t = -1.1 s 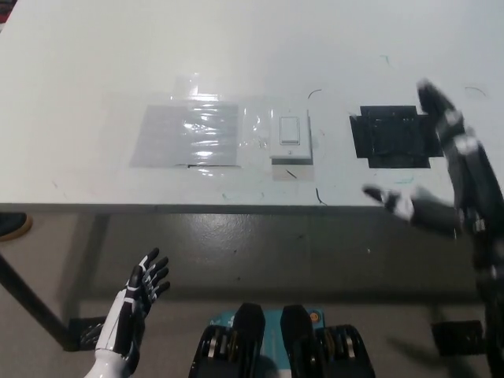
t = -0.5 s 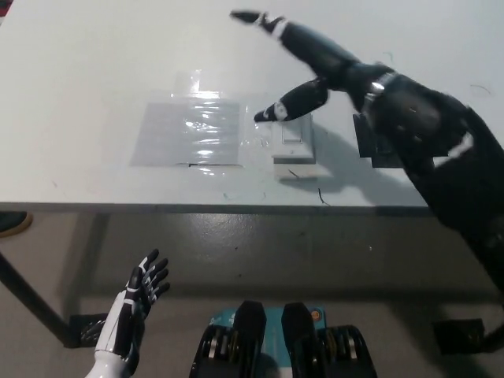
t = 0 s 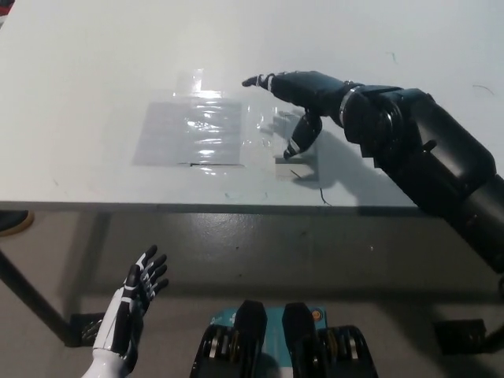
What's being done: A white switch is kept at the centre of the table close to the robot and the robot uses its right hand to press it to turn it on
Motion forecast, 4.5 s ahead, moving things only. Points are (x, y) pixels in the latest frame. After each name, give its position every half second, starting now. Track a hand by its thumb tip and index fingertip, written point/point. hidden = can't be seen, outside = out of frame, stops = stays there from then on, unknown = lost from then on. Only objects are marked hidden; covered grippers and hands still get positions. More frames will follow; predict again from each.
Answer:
left hand: (135, 266)/(154, 247) (133, 266)/(154, 246) (132, 265)/(154, 245) (132, 265)/(154, 245) (133, 264)/(154, 244) (133, 263)/(154, 244) (134, 264)/(155, 245) (136, 267)/(156, 248) (137, 275)/(157, 255) (138, 280)/(158, 261)
right hand: (286, 156)/(243, 83) (300, 174)/(256, 108) (312, 193)/(269, 131) (319, 203)/(274, 143) (316, 178)/(275, 113) (343, 154)/(314, 68) (383, 225)/(382, 123) (370, 331)/(399, 245) (352, 330)/(393, 261) (349, 330)/(390, 267)

